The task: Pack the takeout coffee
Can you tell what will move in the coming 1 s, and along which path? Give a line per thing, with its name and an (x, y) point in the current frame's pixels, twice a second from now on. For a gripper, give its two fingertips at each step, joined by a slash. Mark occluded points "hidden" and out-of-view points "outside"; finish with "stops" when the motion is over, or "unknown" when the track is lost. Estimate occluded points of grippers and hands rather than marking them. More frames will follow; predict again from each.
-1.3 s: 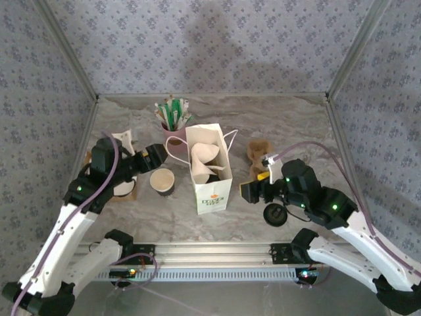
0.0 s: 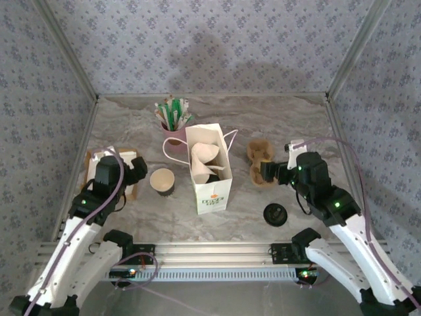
robot's left gripper: (114, 171)/(138, 161) (113, 173)/(137, 167) (116, 163)/(139, 159)
robot's right gripper: (264, 162)/(290, 158) (304, 152)/(327, 161) (301, 155)/(322, 164)

